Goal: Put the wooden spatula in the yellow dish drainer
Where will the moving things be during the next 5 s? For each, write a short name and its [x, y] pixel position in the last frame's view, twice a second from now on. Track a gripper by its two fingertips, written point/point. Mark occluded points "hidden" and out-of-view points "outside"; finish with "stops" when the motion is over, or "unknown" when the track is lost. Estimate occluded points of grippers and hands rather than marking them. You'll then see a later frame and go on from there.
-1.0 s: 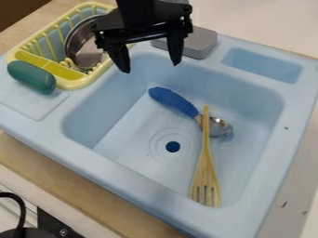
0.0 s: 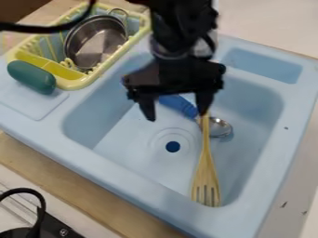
wooden slotted spatula: [206, 164] [206, 164] [206, 164] [207, 163] [209, 163] [198, 154] [175, 101] [143, 72] [111, 42] [92, 32] [95, 40]
black robot gripper: [152, 120]/[202, 115] [171, 146]/[221, 141] [184, 159]/[232, 159] [197, 156]/[227, 155] [201, 154]/[213, 153] [189, 143]/[201, 141] [160, 90]/[172, 87] [127, 64]/[138, 61] [94, 38]/[104, 34] [74, 32]/[83, 27] [74, 41]/[83, 36]

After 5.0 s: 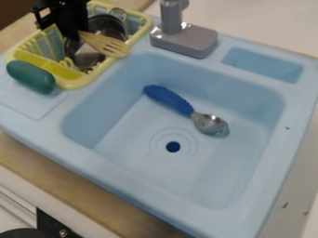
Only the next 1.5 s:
black robot gripper: [74, 41]/[83, 36] [60, 47]/[86, 28] [60, 39]/[90, 18] [68, 37]/[105, 16]

